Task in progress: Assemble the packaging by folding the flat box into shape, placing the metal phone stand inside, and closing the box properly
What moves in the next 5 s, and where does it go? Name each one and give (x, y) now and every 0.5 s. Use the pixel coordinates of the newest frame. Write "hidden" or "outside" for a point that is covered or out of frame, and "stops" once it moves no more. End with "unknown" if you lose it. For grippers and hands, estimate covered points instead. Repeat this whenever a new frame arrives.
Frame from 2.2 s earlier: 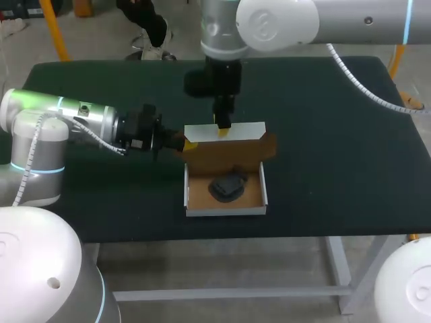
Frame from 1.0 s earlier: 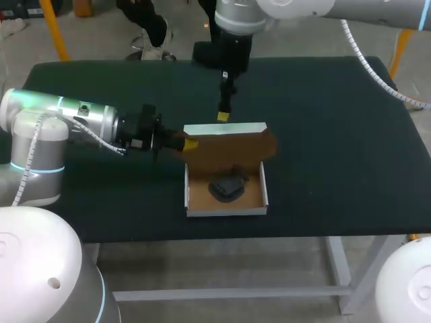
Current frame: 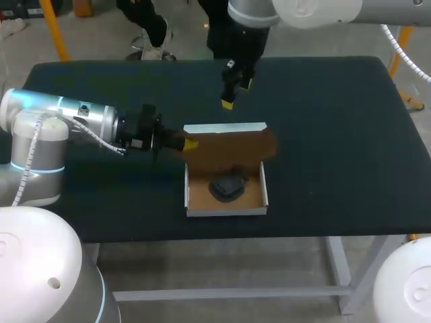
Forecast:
white cardboard box: (226, 169) (226, 170) (226, 176) (226, 181) (226, 184) stops
robot's left gripper: (192, 141) (192, 144) (192, 152) (192, 156) (191, 155) (192, 163) (193, 166) (194, 168) (193, 170) (193, 172) (192, 174)
robot's right gripper: (238, 93) (246, 101) (256, 111) (260, 122) (263, 124) (273, 137) (275, 138) (273, 152) (272, 161) (270, 166) (270, 172)

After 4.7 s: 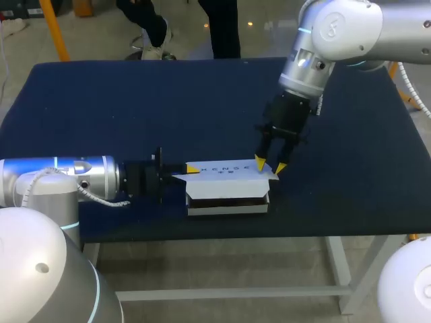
robot's left gripper: (193, 173) (191, 174) (180, 177) (159, 172) (149, 164) (154, 156) (161, 147) (170, 142) (166, 142) (176, 148) (174, 151)
robot's right gripper: (270, 169) (270, 173) (269, 173) (270, 174) (269, 174) (269, 176) (270, 176) (271, 177) stops

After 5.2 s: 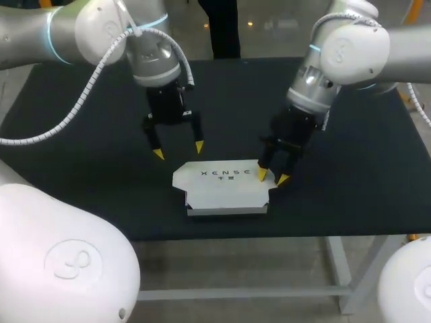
robot's left gripper: (179, 149) (182, 165) (185, 176) (184, 182) (185, 186) (186, 187) stops
robot's right gripper: (272, 179) (274, 180) (273, 182) (273, 183) (272, 184) (270, 183) (270, 185) (271, 185) (271, 184) (269, 188) (268, 189)

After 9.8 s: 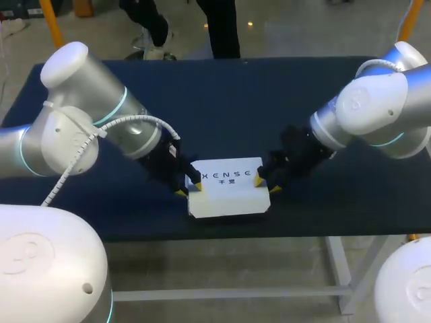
robot's left gripper: (191, 187) (190, 185) (191, 183) (193, 180) (193, 177) (193, 176) (193, 175) (194, 172) (194, 170) (194, 169) (193, 166)
robot's right gripper: (265, 185) (265, 183) (265, 180) (265, 177) (265, 174) (265, 172) (265, 172) (265, 171) (266, 169) (266, 167) (267, 165)

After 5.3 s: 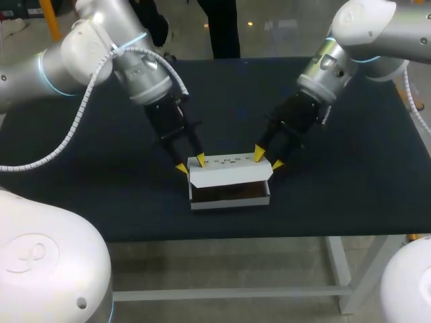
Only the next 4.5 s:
robot's left gripper: (192, 165) (193, 163) (193, 164) (193, 163) (191, 162) (191, 159) (190, 156) (192, 154) (194, 151) (194, 151)
robot's right gripper: (266, 163) (266, 162) (267, 162) (266, 161) (265, 159) (263, 157) (262, 156) (261, 154) stops

